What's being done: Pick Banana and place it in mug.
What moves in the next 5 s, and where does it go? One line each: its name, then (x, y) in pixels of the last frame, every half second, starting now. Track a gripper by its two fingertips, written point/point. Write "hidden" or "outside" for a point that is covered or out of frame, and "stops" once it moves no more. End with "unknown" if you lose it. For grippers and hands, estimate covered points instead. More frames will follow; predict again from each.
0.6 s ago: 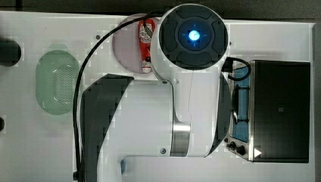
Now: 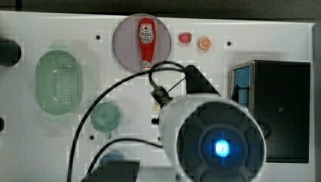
peeled yellow banana: (165, 106) hidden hidden hidden hidden hidden hidden hidden hidden hidden (107, 118)
gripper: (187, 128)/(164, 99) (182, 115)/(163, 98) (178, 125)/(158, 119) (177, 110)/(157, 107) (172, 110)/(160, 108) (175, 102)/(165, 101) (169, 106)/(158, 104) (136, 109)/(124, 107) (103, 121)/(91, 117) (98, 125)/(87, 120) (109, 127)/(88, 116)

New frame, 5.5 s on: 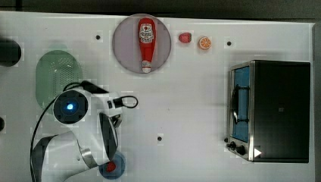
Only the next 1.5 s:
gripper: (114, 119)/(93, 107) (162, 101)/(142, 79) (213, 121)/(194, 89) (215, 127)/(194, 93)

